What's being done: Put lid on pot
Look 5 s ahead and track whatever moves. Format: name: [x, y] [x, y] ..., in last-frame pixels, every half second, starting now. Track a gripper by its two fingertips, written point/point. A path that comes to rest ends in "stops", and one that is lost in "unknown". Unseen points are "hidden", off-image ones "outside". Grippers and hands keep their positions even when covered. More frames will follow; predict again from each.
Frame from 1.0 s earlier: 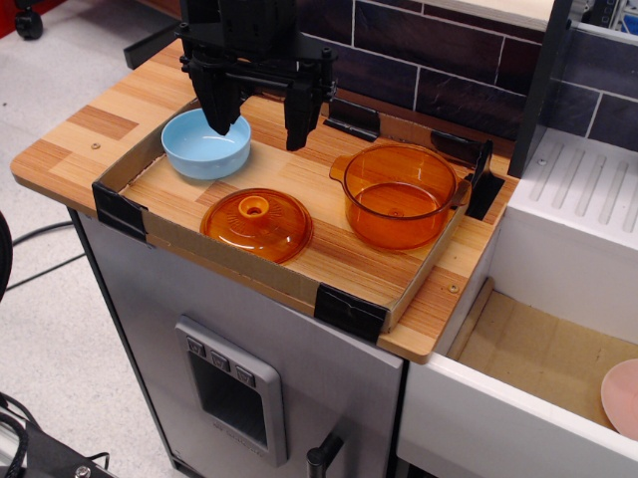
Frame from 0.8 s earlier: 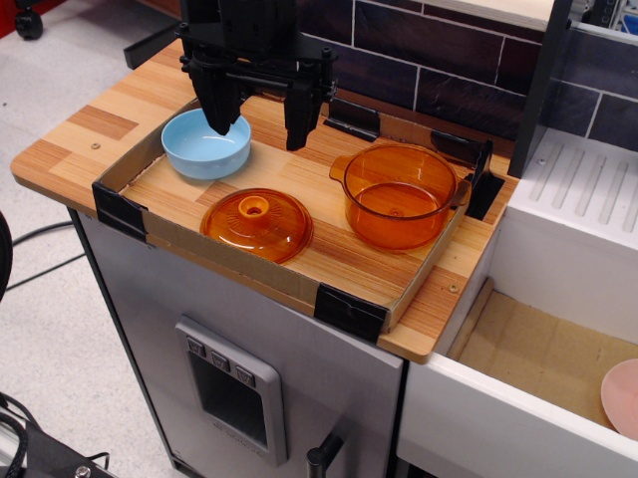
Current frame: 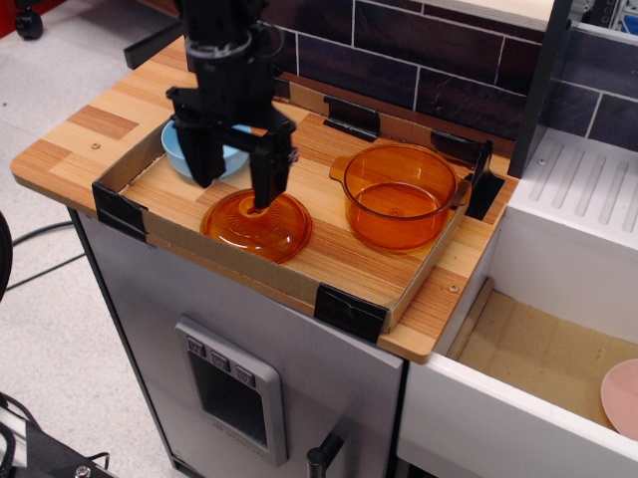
orange transparent lid: [256, 225] [256, 225] [256, 225] [258, 225] [259, 225] [273, 201] [293, 155] [360, 161] [397, 181] [403, 179] [405, 178]
black gripper: [205, 185]/[263, 207] [204, 199]/[257, 220] [217, 211]/[270, 232] [227, 213]/[268, 229] [236, 215]/[265, 226] [249, 190]/[280, 199] [268, 140]/[304, 147] [337, 148]/[374, 155] [374, 172]/[411, 180] [381, 161]/[431, 170] [369, 155]/[440, 168]

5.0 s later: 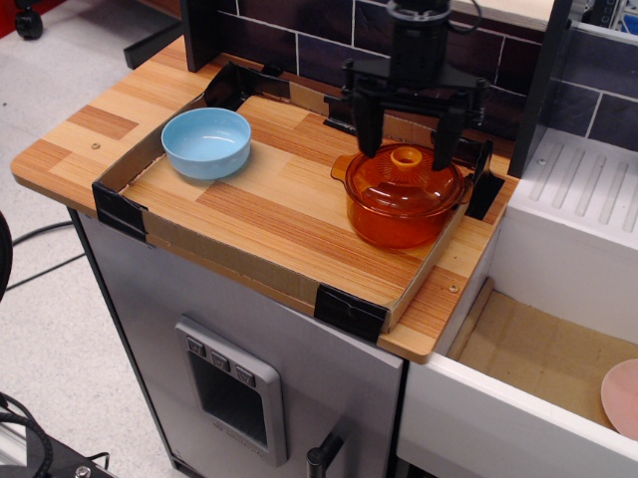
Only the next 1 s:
black gripper: [369, 155]/[440, 168] [346, 116]/[421, 125] [331, 103]/[405, 111]

